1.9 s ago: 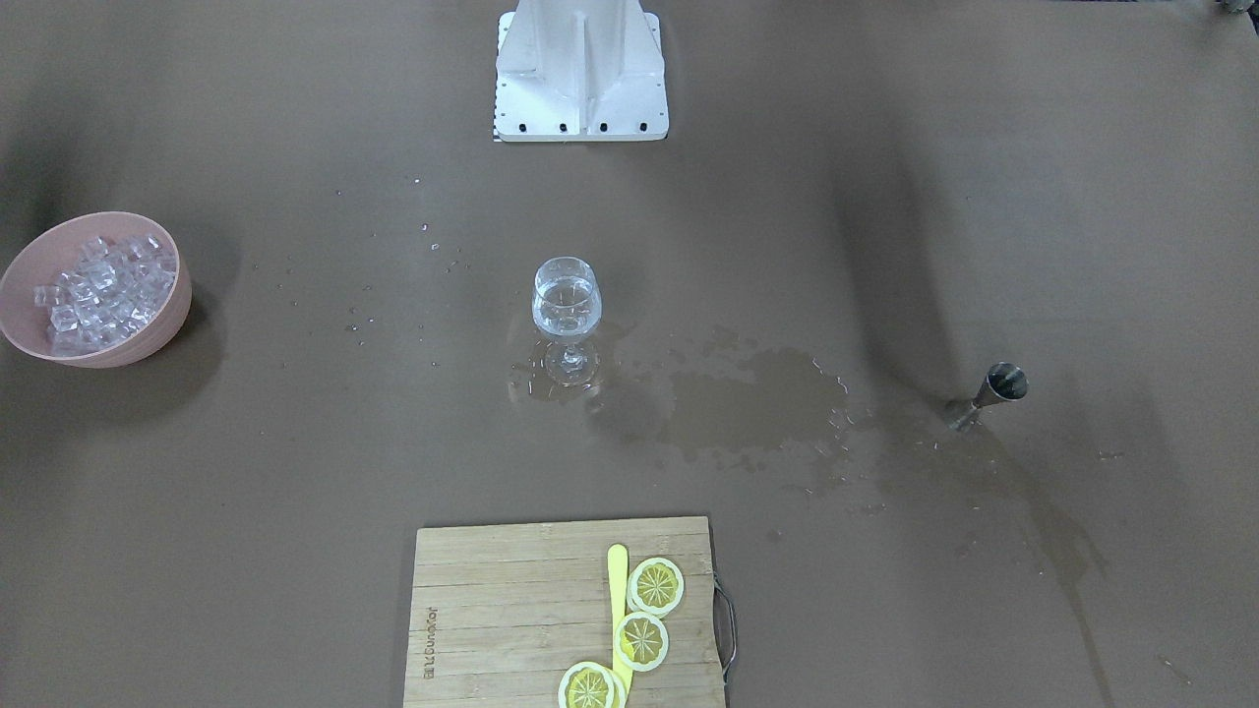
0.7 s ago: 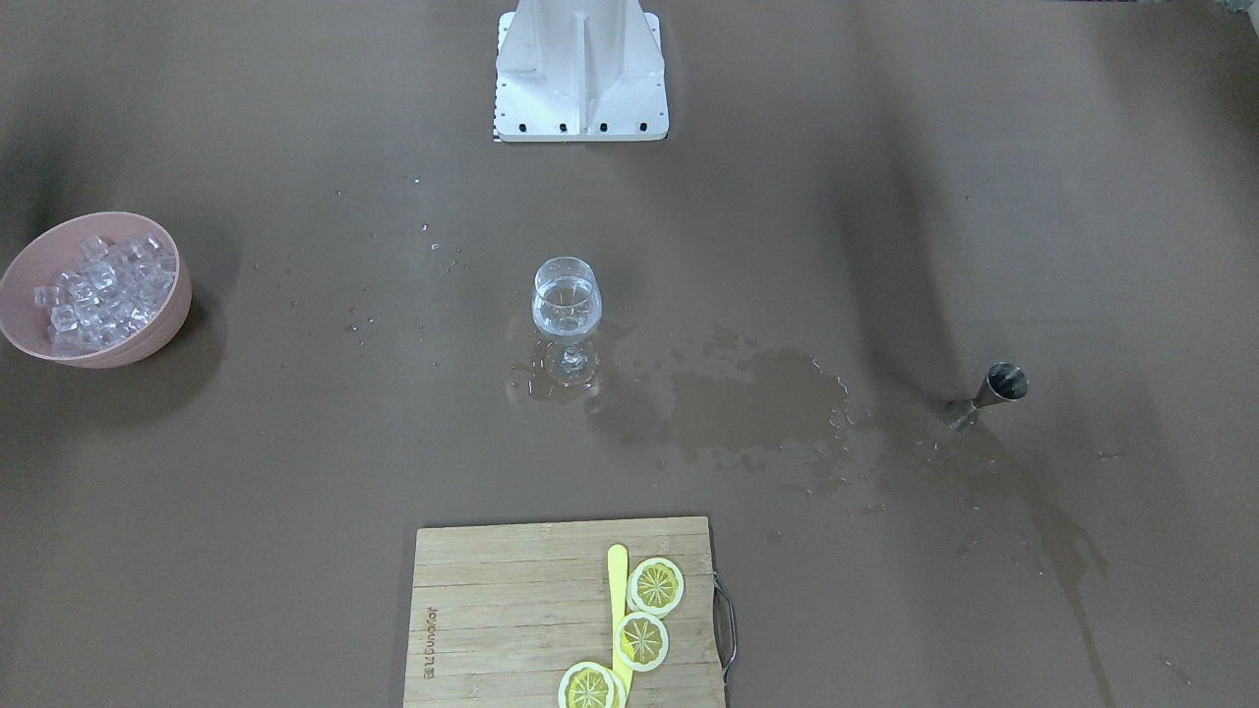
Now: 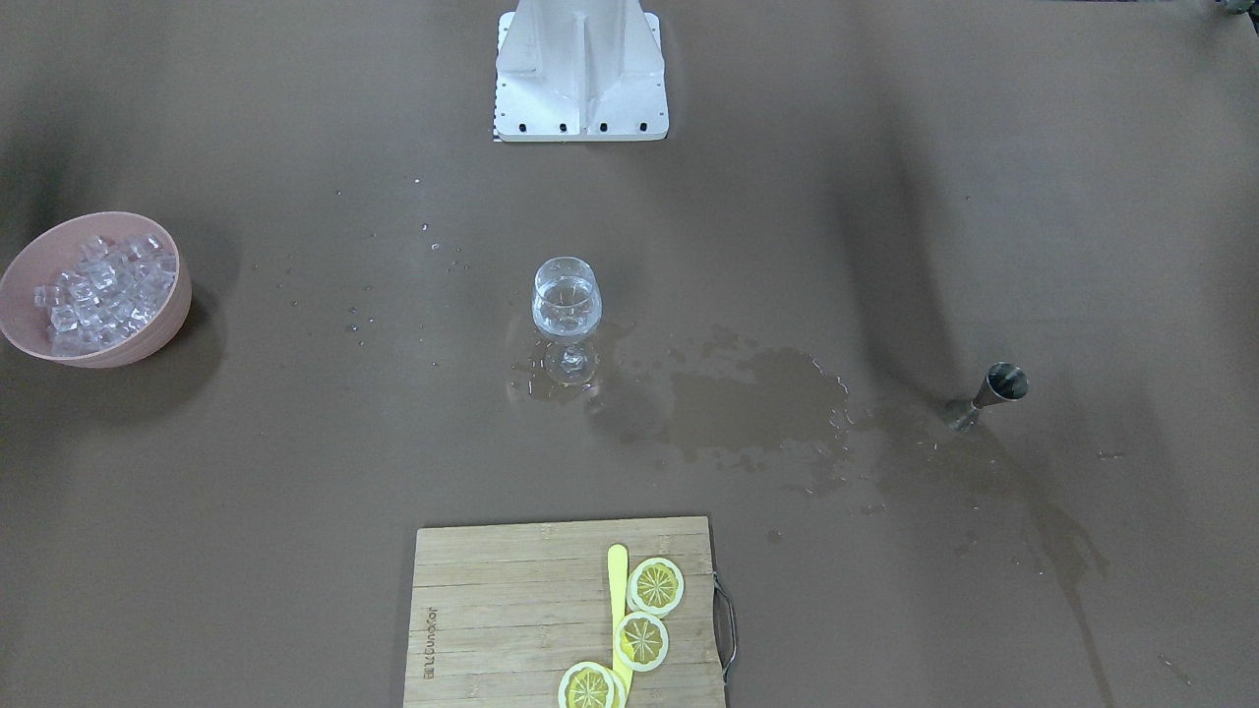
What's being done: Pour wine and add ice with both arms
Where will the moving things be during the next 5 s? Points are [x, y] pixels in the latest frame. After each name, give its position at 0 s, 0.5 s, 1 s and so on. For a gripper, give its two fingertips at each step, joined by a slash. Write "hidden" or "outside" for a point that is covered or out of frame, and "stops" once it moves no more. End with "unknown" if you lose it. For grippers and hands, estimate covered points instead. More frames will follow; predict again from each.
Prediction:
robot's left gripper: outside outside outside outside outside outside outside outside/[1183, 353] [1169, 400]/[1095, 365] [1113, 397]/[1042, 359] [1059, 390]/[994, 353]

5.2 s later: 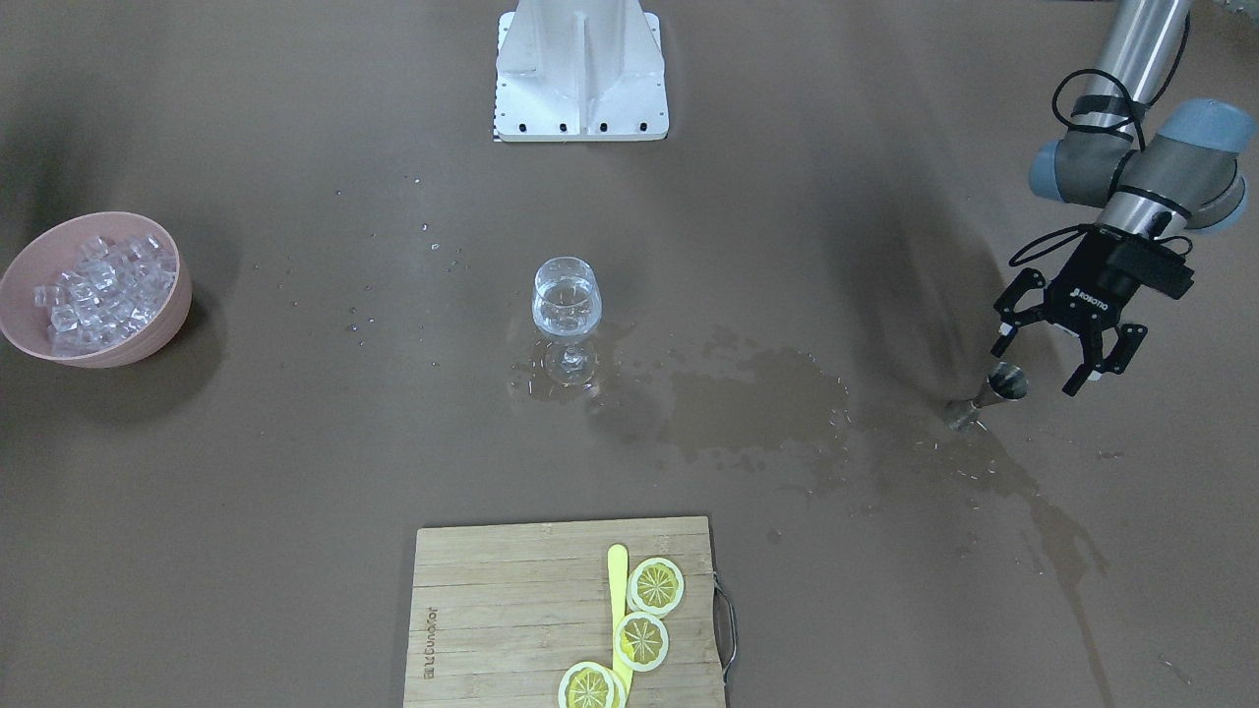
robot's left gripper: [1060, 394]/[993, 358] [1030, 403]/[963, 370] [1029, 410]/[961, 380] [1012, 419]/[947, 391] [992, 416]/[937, 390] [988, 412]/[948, 394] [997, 413]/[954, 394] [995, 416]/[952, 397] [997, 419]/[954, 401] [999, 425]/[955, 406] [994, 429]/[960, 415]

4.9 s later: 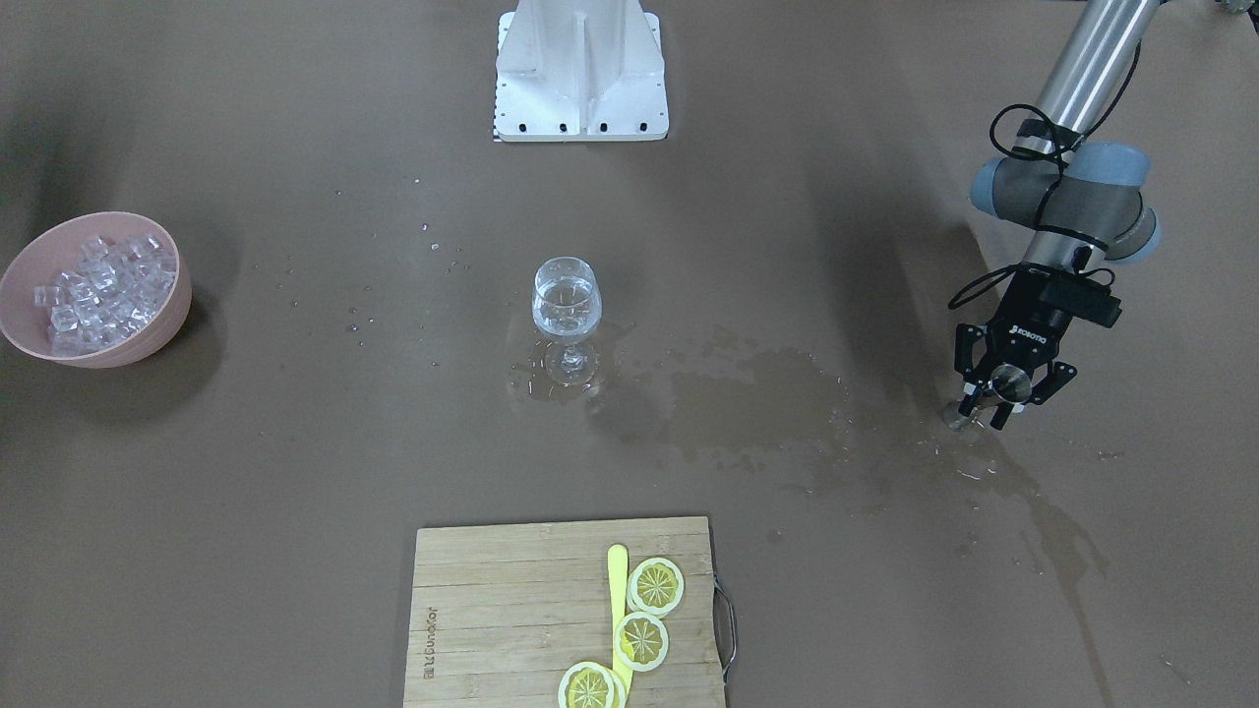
steel jigger: [991, 395] [987, 393] [982, 391] [978, 389] [927, 376] [873, 362] [785, 318] [697, 274] [665, 265] [636, 260] [617, 259]
robot's left gripper: [995, 429]/[957, 413] [987, 428]/[970, 421] [981, 425]/[966, 419] [952, 425]/[936, 417] [887, 416]/[871, 407] [846, 407]/[828, 396] [755, 357]/[738, 347] [678, 318]/[663, 308] [659, 313]/[643, 304] [634, 304]/[619, 297] [618, 303]/[604, 297]

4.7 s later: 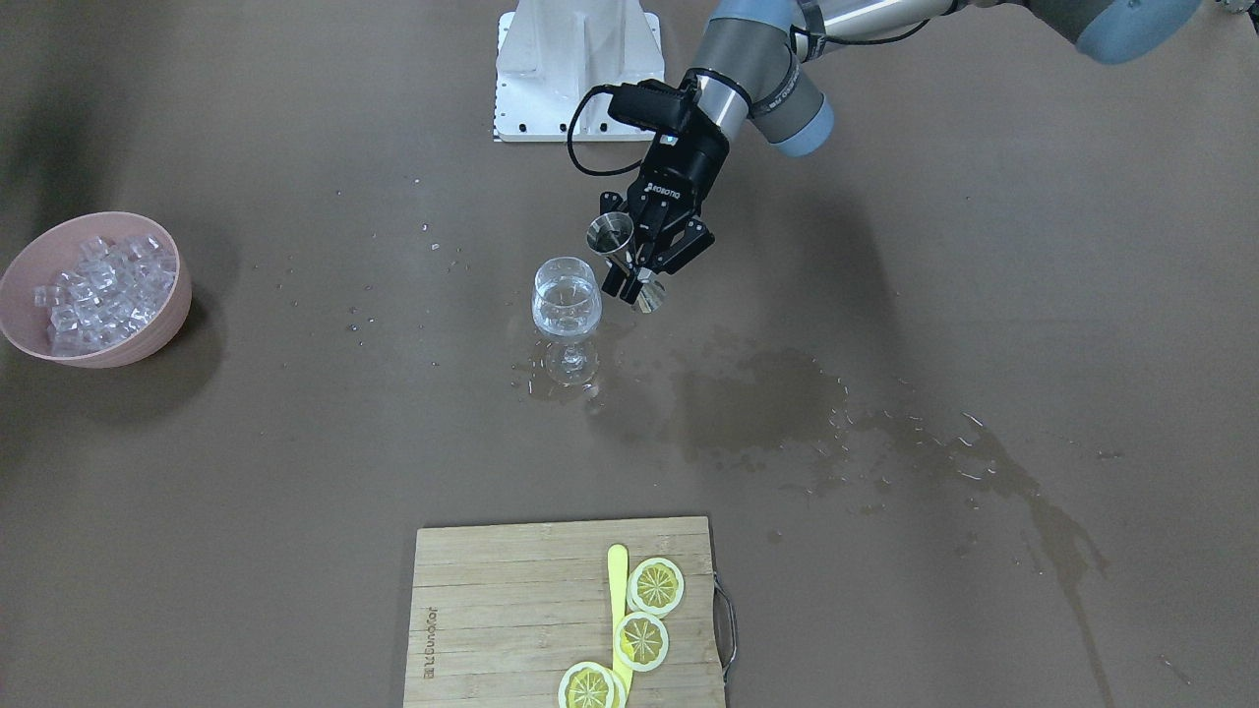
steel jigger: [624, 258] [614, 260] [609, 265] [613, 274] [618, 282] [623, 289] [626, 296] stops
robot's left gripper: [624, 302]/[610, 295] [615, 303]/[601, 297] [607, 306]/[594, 301] [610, 313]/[599, 311] [624, 323]/[615, 322] [632, 329]/[624, 328] [631, 332]/[624, 332] [636, 335]/[630, 335] stops

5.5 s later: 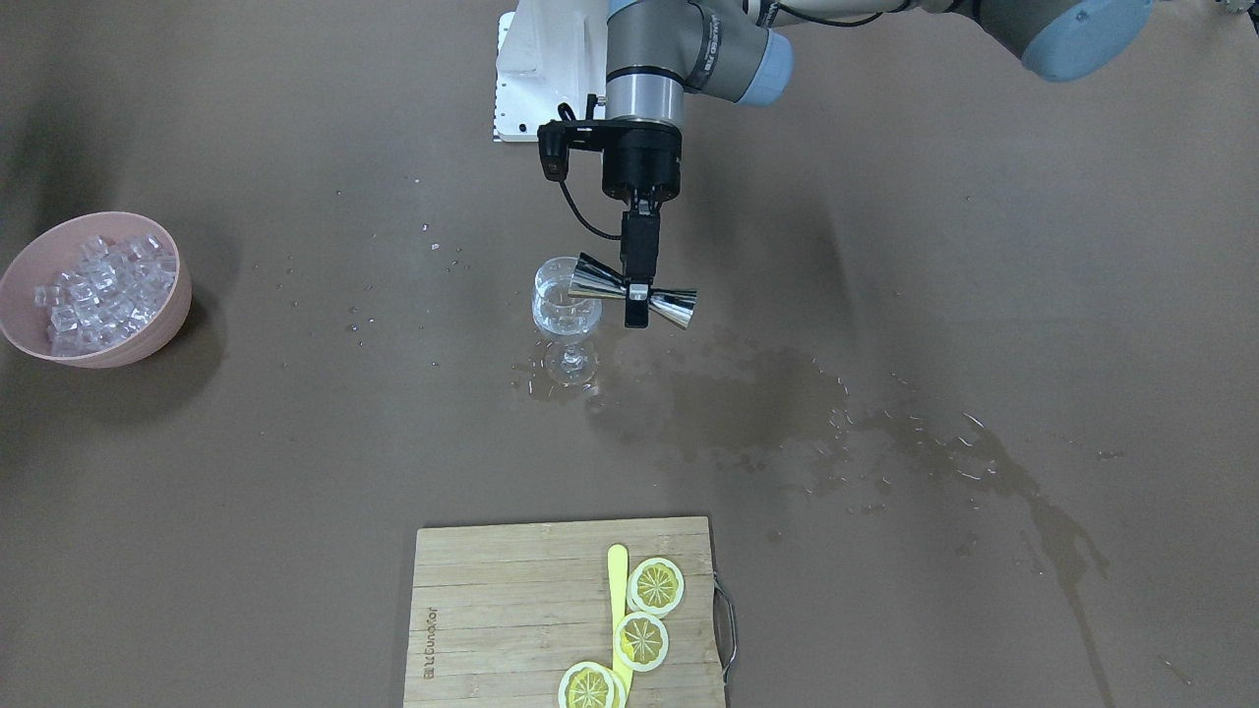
steel jigger: [632, 291] [645, 278] [659, 265] [672, 252] [820, 321] [966, 389] [1048, 416] [1110, 426] [1136, 440] [1138, 456] [1132, 465]
robot's left gripper: [638, 328]/[637, 329] [638, 322]/[637, 324] [636, 297]/[632, 300] [685, 296]/[670, 298] [799, 349]/[779, 348] [960, 429]/[939, 428] [1047, 449]/[1029, 448] [1108, 452]/[1091, 453] [1139, 472]/[1122, 474] [1138, 489]/[1121, 492] [1134, 491]/[1118, 494]

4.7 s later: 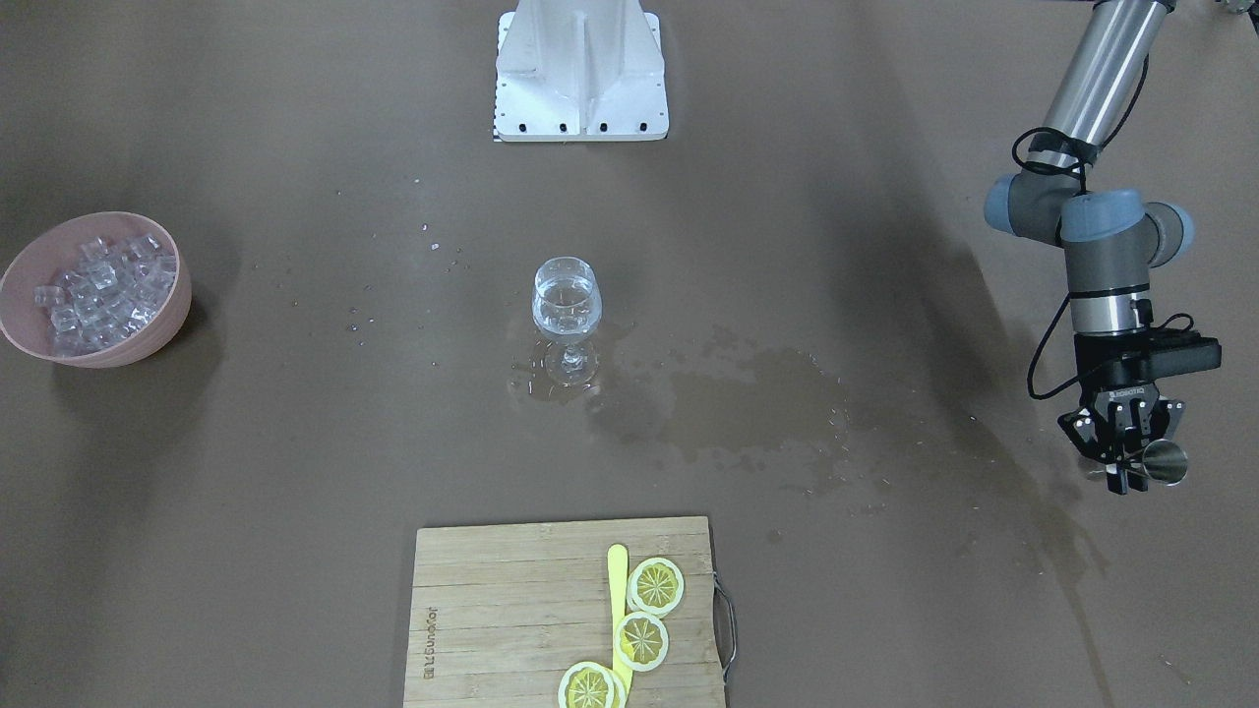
robot's left gripper: [1136, 491]/[1119, 494] [1133, 491]/[1117, 494] [1140, 487]/[1103, 493] [1132, 482]/[1086, 487] [1150, 445]/[1079, 448] [1181, 375]/[1117, 370] [1211, 318]/[1161, 309] [1193, 298]/[1145, 289] [1217, 297]/[1158, 283] [1246, 278]/[1180, 262] outside/[1213, 243]
robot's right gripper: outside outside outside outside outside outside [33, 272]/outside [77, 247]/outside [101, 239]/[21, 261] [121, 241]/[44, 264] [131, 255]/[61, 279]

